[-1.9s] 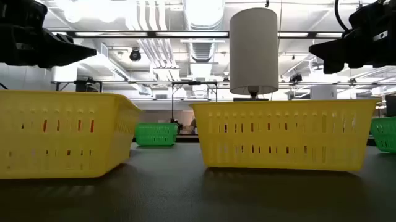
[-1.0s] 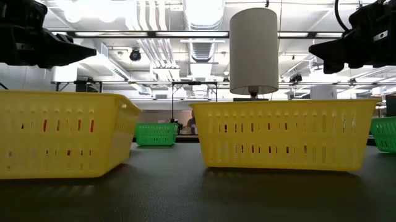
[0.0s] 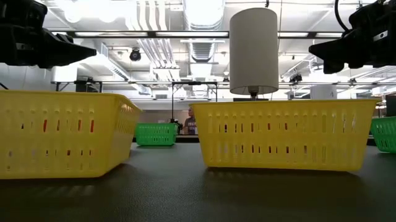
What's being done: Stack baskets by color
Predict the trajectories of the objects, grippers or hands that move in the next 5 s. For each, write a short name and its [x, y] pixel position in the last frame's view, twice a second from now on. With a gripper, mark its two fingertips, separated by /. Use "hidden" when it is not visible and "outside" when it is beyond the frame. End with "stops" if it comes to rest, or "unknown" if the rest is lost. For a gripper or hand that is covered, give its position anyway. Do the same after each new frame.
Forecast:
left gripper: [96, 54]/[96, 51] [96, 54]/[96, 51] [99, 59]/[99, 57] [97, 38]/[97, 36] [92, 19]/[92, 17] [82, 3]/[82, 3] [77, 0]/[77, 0] [74, 0]/[74, 0] stops
right gripper: [309, 50]/[309, 47] [309, 50]/[309, 47] [306, 53]/[306, 51] [302, 32]/[303, 29] [281, 19]/[282, 16] [236, 18]/[237, 14] [245, 46]/[244, 44] [268, 83]/[265, 81] [269, 98]/[266, 97] [265, 109]/[263, 107] [249, 104]/[247, 103]

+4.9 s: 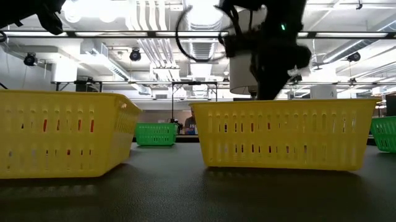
red plastic basket: hidden [191, 64] [135, 37] [104, 79] [105, 103] [107, 112] stops
left gripper: [74, 0]/[74, 0] [74, 0]/[74, 0] [74, 0]/[74, 0] [74, 0]/[74, 0] [74, 0]/[74, 0] [77, 0]/[77, 0] [95, 9]/[95, 6] [114, 29]/[113, 26] [116, 81]/[119, 80] [113, 92]/[115, 90] [110, 100]/[112, 98]
right gripper: [262, 117]/[260, 116] [196, 55]/[195, 54] [138, 32]/[136, 29] [105, 81]/[103, 79] [96, 97]/[93, 94] [107, 81]/[103, 77] [157, 49]/[153, 46] [218, 33]/[215, 29] [239, 35]/[237, 30] [242, 42]/[239, 37] [244, 48]/[241, 43]

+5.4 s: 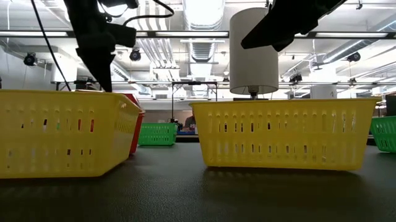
red plastic basket: [109, 115] [108, 122] [108, 129] stops
green plastic basket: [155, 134] [155, 134] [155, 134] [155, 134] [155, 134] [155, 134] [155, 134] [158, 133] [165, 114] [144, 87] [104, 91]
left gripper: [110, 97]/[112, 96] [114, 92]/[117, 90] [119, 86]/[121, 84] [132, 80]/[134, 78] [122, 87]/[130, 82] [125, 100]/[138, 94] [129, 118]/[143, 115] [138, 126]/[146, 123] [148, 109]/[150, 107] [135, 81]/[137, 79] [101, 84]/[103, 83]
right gripper: [244, 48]/[241, 43] [245, 51]/[243, 47] [247, 55]/[244, 51] [246, 55]/[243, 51] [248, 58]/[246, 54] [253, 61]/[251, 56] [257, 60]/[254, 55] stops

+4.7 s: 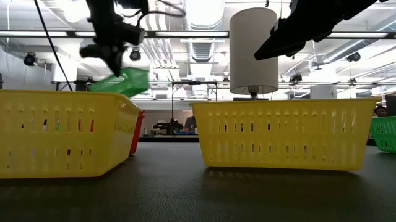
green plastic basket: [119, 85] [94, 96] hidden hidden hidden hidden hidden hidden hidden hidden hidden
left gripper: [117, 77]/[119, 76] [90, 88]/[93, 88] [87, 107]/[90, 106] [84, 118]/[86, 117] [82, 120]/[92, 118] [80, 120]/[99, 118] [101, 96]/[118, 94] [139, 57]/[145, 55] [159, 34]/[161, 31] [165, 26]/[165, 24] [165, 27]/[165, 25]
right gripper: [257, 60]/[254, 55] [257, 60]/[254, 55] [257, 60]/[254, 55] [257, 60]/[254, 55] [257, 60]/[254, 55] [257, 60]/[254, 55] [255, 56]/[253, 51] [252, 49]/[250, 45] [255, 55]/[252, 51] [263, 80]/[258, 76] [270, 114]/[265, 109]

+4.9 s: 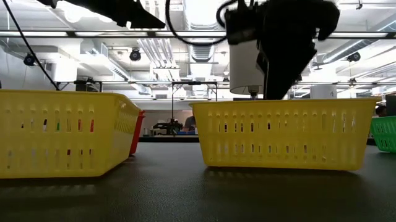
yellow plastic basket: [285, 134] [284, 134] [272, 128] [259, 80] [292, 55] [317, 66] [321, 83] [320, 97] [310, 107] [304, 116] [305, 125]
right gripper: [270, 111]/[264, 106] [272, 125]/[267, 121] [268, 118]/[265, 115] [270, 72]/[268, 69] [308, 55]/[306, 53] [334, 64]/[332, 63] [341, 76]/[338, 75] [340, 86]/[337, 86] [329, 96]/[326, 96] [322, 105]/[319, 105] [323, 112]/[317, 112]

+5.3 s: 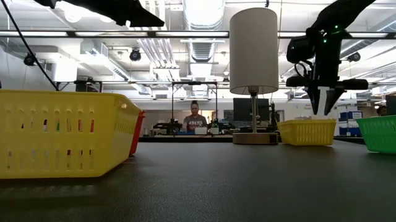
left gripper: [164, 25]/[164, 22] [164, 24]/[164, 21] [161, 18]/[162, 14] [143, 21]/[145, 16] [78, 67]/[83, 65] [28, 85]/[30, 85] [0, 93]/[0, 93] outside outside outside outside
right gripper: [325, 115]/[316, 115] [325, 90]/[310, 89] [306, 60]/[296, 56] [282, 47]/[276, 41] [264, 32]/[259, 25] [250, 18]/[247, 13] [242, 9]/[240, 5] [241, 7]/[239, 3] [240, 4]/[238, 1] [242, 8]/[240, 4] [248, 19]/[245, 15]

